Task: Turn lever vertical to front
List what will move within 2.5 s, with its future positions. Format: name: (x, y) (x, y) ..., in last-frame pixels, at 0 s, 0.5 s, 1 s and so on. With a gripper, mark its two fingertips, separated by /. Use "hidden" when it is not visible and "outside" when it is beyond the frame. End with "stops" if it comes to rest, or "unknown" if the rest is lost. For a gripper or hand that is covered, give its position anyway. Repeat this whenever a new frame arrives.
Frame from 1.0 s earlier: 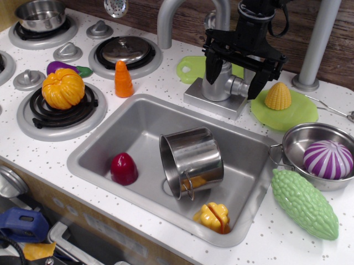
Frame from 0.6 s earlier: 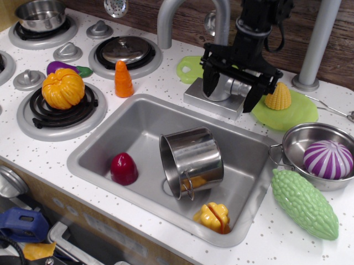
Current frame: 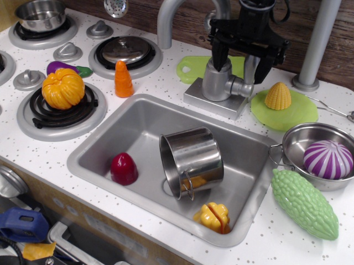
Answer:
gray faucet lever: (249, 74) (249, 74) (249, 75) (247, 79) (240, 92) (238, 100)
black robot gripper: (218, 71)/(256, 84) (231, 62)/(267, 74) (243, 62)/(268, 71) (240, 67)/(259, 74) (228, 96)/(247, 99) (228, 107)/(243, 110)

